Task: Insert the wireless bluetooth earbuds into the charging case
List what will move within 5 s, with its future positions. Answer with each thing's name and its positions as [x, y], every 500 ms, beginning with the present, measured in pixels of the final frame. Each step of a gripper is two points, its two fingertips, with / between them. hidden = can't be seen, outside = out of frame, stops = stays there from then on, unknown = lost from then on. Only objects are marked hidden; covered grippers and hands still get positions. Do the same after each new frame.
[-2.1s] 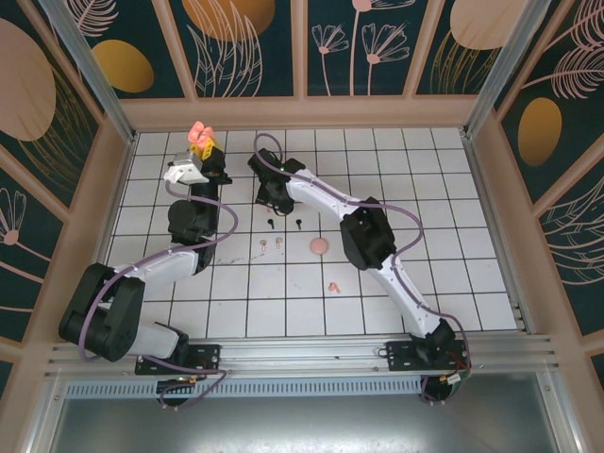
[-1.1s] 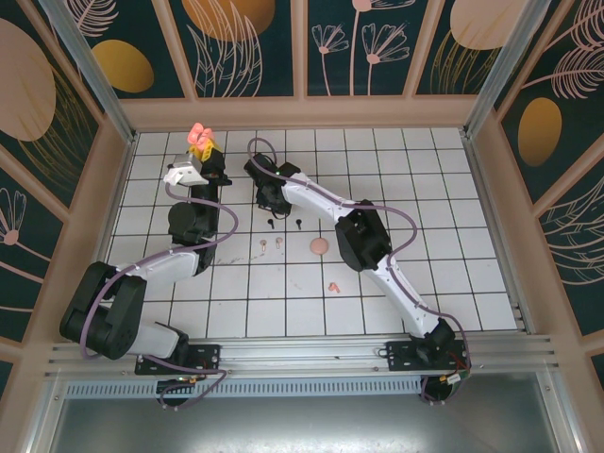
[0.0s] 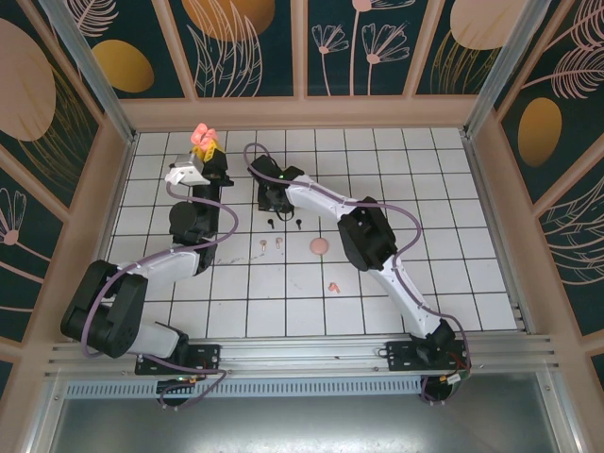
coral pink open charging case: [204, 137] [205, 137] [206, 138] [206, 138] [212, 140] [221, 144] [246, 152] [277, 161] [285, 150] stops
robot's left gripper: [204, 141]/[211, 141] [205, 142]/[212, 141] [206, 142]/[213, 142] [206, 142]/[213, 142] [209, 142]/[216, 142] [219, 148]/[226, 149] [244, 156]/[250, 160] [273, 165]/[280, 169] [283, 154]/[291, 158] stops
robot's right gripper: [268, 205]/[280, 205] [270, 204]/[282, 206] [272, 204]/[281, 206] [273, 203]/[278, 204] [279, 195]/[284, 196] [285, 164]/[291, 165] [298, 139]/[305, 139] [302, 139]/[308, 138] [302, 139]/[307, 137] [292, 138]/[296, 136] [286, 139]/[290, 138]

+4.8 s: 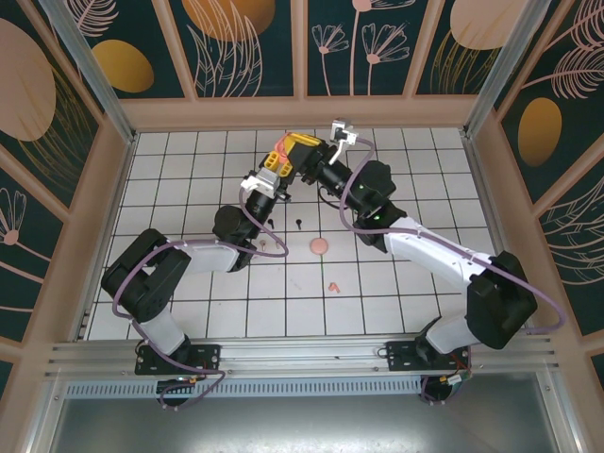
coral pink open charging case: [286, 147] [286, 146] [285, 146] [285, 146] [286, 146] [286, 146] [287, 147] [288, 148] [284, 146] [278, 149] [270, 163]
coral pink earbud: hidden hidden hidden hidden hidden hidden hidden hidden hidden [275, 155] [267, 169]
robot's left gripper: [285, 151]/[292, 154] [284, 149]/[291, 153] [284, 149]/[292, 153] [285, 149]/[292, 153] [284, 149]/[291, 153] [285, 150]/[292, 154] [285, 151]/[292, 154] [286, 151]/[292, 155] [284, 149]/[292, 153] [277, 153]/[284, 157] [269, 169]/[276, 173]
robot's right gripper: [288, 138]/[292, 136] [284, 141]/[288, 140] [286, 140]/[290, 138] [285, 141]/[289, 140] [283, 143]/[287, 141] [281, 145]/[288, 142] [281, 145]/[288, 142] [280, 145]/[291, 141] [287, 141]/[301, 138] [311, 135]/[326, 132] [338, 193]/[357, 198]

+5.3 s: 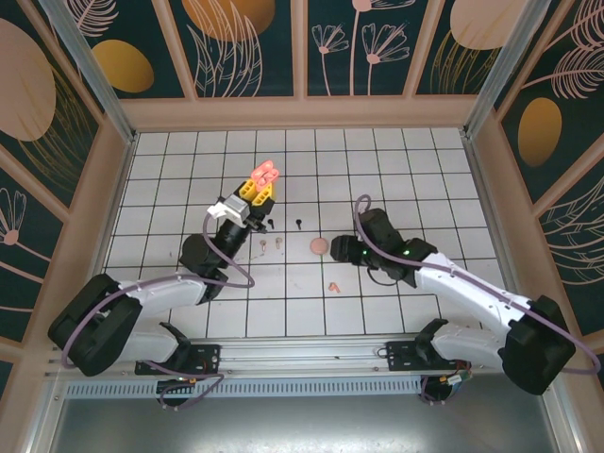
coral pink open charging case: [265, 175] [259, 181] stops
coral pink earbud: [261, 180] [257, 187] stops
robot's left gripper: [264, 179]/[271, 183] [258, 187]/[265, 191] stops
robot's right gripper: [336, 247]/[355, 249] [329, 278]/[347, 279] [321, 284]/[339, 285] [316, 286]/[334, 286] [321, 281]/[340, 278] [322, 283]/[338, 280] stops

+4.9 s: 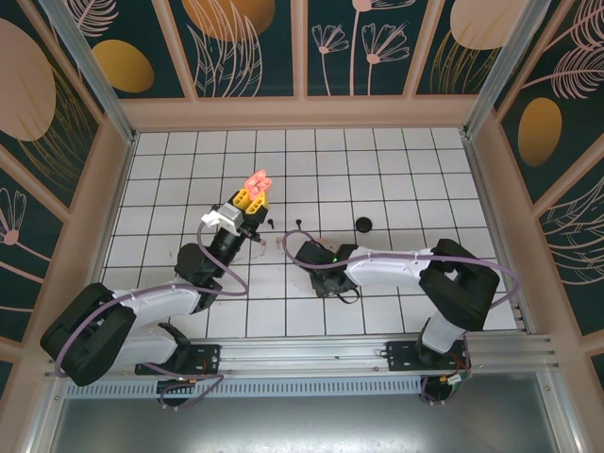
coral pink open charging case: [258, 184] [258, 184] [259, 183] [261, 182] [271, 177] [281, 172] [285, 169] stops
coral pink earbud: [255, 190] [255, 190] [256, 189] [258, 188] [268, 183] [278, 178] [282, 174] stops
robot's left gripper: [257, 188]/[264, 192] [257, 188]/[264, 192] [258, 187]/[264, 191] [258, 186]/[265, 190] [266, 180]/[273, 185] [280, 176]/[286, 181] [285, 173]/[291, 178] stops
robot's right gripper: [324, 286]/[335, 283] [325, 287]/[335, 284] [326, 287]/[333, 285] [329, 277]/[336, 276] [328, 205]/[335, 205] [310, 142]/[317, 140] [298, 144]/[305, 141] [298, 145]/[304, 142] [294, 146]/[300, 144] [292, 151]/[297, 148] [290, 156]/[296, 153]

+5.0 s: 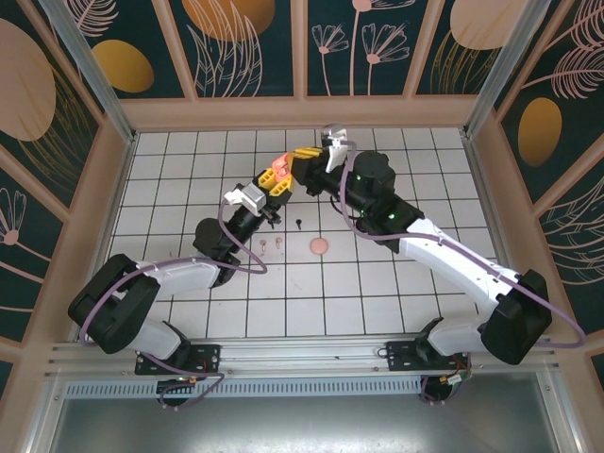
coral pink open charging case: [285, 167] [286, 166] [286, 167] [287, 168] [288, 168] [289, 168] [287, 166] [287, 167] [295, 174] [307, 177] [319, 174]
coral pink earbud: [282, 173] [283, 172] [283, 173] [284, 173] [285, 174] [286, 173] [284, 171] [285, 171] [292, 180] hidden hidden
robot's left gripper: [284, 169]/[290, 175] [285, 170]/[291, 175] [285, 170]/[292, 176] [286, 171]/[292, 176] [286, 171]/[292, 176] [287, 171]/[293, 176] [286, 169]/[292, 175] [286, 169]/[292, 175] [294, 177]/[299, 183] [302, 184]/[307, 190] [306, 182]/[311, 188]
robot's right gripper: [290, 156]/[296, 153] [289, 162]/[294, 159] [289, 165]/[297, 159] [291, 167]/[302, 159] [291, 168]/[304, 160] [293, 173]/[307, 164] [293, 177]/[312, 165] [303, 158]/[323, 147] [307, 128]/[307, 128] [295, 154]/[296, 154] [334, 172]/[334, 172]

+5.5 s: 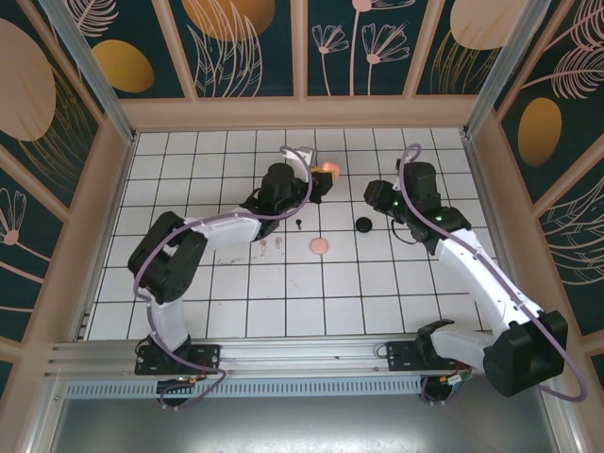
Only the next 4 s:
coral pink open charging case: [330, 171] [338, 188] [335, 198] hidden hidden hidden [335, 199] stops
robot's left gripper: [327, 171]/[331, 172] [335, 188]/[339, 186] [329, 198]/[339, 194] [318, 189]/[338, 184] [290, 145]/[320, 141] [237, 178]/[267, 168] [213, 189]/[242, 174] [219, 189]/[248, 175] [222, 191]/[251, 177]
robot's right gripper: [370, 189]/[379, 193] [369, 187]/[384, 193] [369, 186]/[386, 193] [367, 188]/[390, 196] [353, 215]/[376, 218] [318, 237]/[340, 234] [309, 242]/[332, 239] [308, 245]/[328, 241] [311, 245]/[325, 243]

